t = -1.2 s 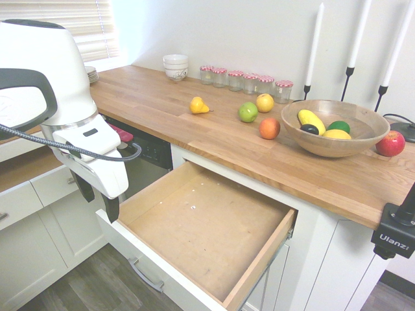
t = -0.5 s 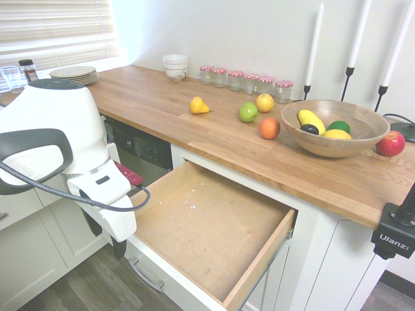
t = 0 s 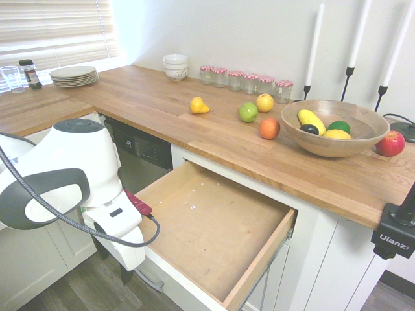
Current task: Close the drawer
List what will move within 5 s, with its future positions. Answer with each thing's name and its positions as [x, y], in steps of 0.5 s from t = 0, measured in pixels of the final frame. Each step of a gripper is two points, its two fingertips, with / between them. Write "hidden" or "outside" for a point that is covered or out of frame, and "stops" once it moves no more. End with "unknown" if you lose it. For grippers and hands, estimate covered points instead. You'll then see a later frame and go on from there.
white-fronted wooden drawer: [198, 238] [198, 238] [198, 238] [198, 238] [198, 238] [198, 238] [203, 234] [207, 229] [216, 221] [225, 212] [231, 205]
gripper: [128, 280]/[108, 258] [131, 307]/[112, 285] outside/[117, 297] outside/[123, 295] [145, 303]/[133, 293] [147, 296]/[145, 294] [148, 293]/[148, 293] [162, 278]/[162, 278] [182, 260]/[182, 260] [194, 241]/[194, 241] [209, 228]/[209, 228]

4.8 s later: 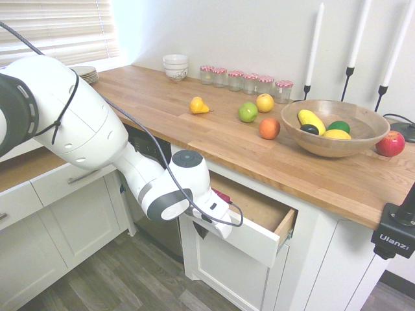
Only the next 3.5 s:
white-fronted wooden drawer: [230, 207] [233, 203] [236, 200] [238, 197] stops
gripper: [204, 234]/[204, 234] [214, 222]/[214, 222] [221, 217]/[221, 217] [222, 217]/[222, 217] [224, 212]/[224, 212] [221, 219]/[221, 219] [198, 248]/[198, 248] [161, 260]/[161, 260]

